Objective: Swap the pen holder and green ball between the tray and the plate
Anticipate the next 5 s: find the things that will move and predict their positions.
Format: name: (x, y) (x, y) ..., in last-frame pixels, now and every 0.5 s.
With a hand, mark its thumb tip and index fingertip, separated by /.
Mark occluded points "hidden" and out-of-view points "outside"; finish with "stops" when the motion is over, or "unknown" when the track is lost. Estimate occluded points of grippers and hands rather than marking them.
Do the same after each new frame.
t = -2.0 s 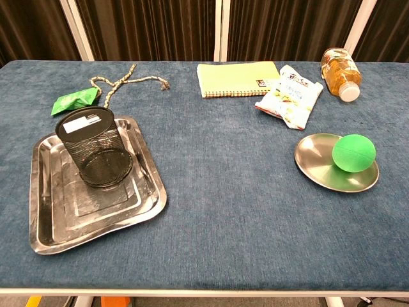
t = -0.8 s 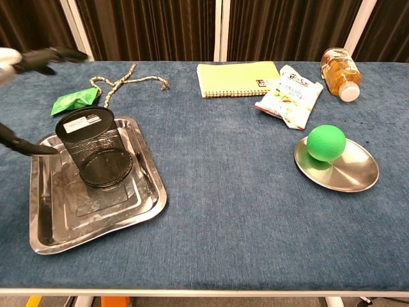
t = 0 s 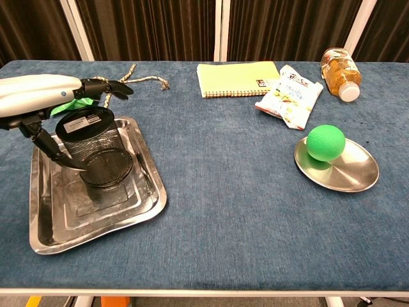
black mesh pen holder: (95, 146) (94, 141) (134, 102) (179, 97) (194, 107) (196, 113) stops
green ball: (326, 143) (326, 143) (326, 143) (326, 143) (326, 143) (326, 143) (326, 143) (326, 143) (326, 143) (326, 144) (321, 134)
left robot hand: (88, 168)/(132, 93) (94, 152)/(121, 114) (132, 115)/(159, 77) (179, 107)/(202, 73) (192, 115)/(217, 74) (161, 112)/(193, 51) (95, 112)/(123, 45) outside outside outside outside
right robot hand: outside outside outside outside outside outside outside (393, 152)/(362, 73) (354, 156)/(323, 97) (335, 160)/(311, 124) (330, 151)/(307, 117)

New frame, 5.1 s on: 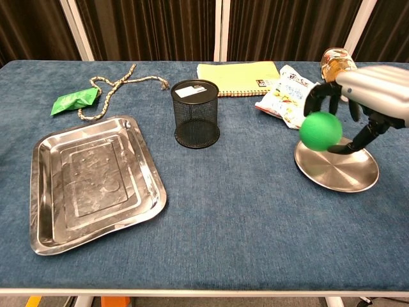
black mesh pen holder: (196, 113) (196, 113) (196, 113) (196, 113) (196, 113) (196, 113) (196, 113) (200, 92) (276, 63) (340, 117) (340, 137)
green ball: (320, 131) (260, 134) (215, 158) (210, 166) (204, 160) stops
right robot hand: (328, 149)/(306, 114) (272, 153)/(243, 118) (228, 174)/(195, 141) (228, 177)/(195, 140) (229, 145)/(188, 88) (220, 118)/(176, 53) (203, 124)/(165, 75) (202, 102)/(174, 63) (279, 73)/(251, 27) (345, 129)/(314, 87) (348, 151)/(313, 103)

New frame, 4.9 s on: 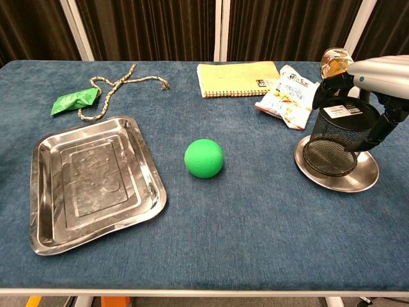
green ball: (204, 158) (204, 158) (204, 158) (204, 158) (204, 158) (204, 158) (204, 158) (204, 158) (201, 155) (133, 152) (94, 152)
left robot hand: outside outside (4, 162)/(20, 80) (107, 159)/(137, 83) (174, 177)/(214, 106) (184, 181)/(228, 126) (192, 182)/(229, 143) (201, 181)/(227, 156) (204, 176)/(224, 154) (137, 173)/(156, 147) (94, 171)/(114, 136)
right robot hand: (346, 149)/(314, 107) (355, 157)/(309, 85) (364, 118)/(331, 27) outside outside outside outside outside outside outside outside

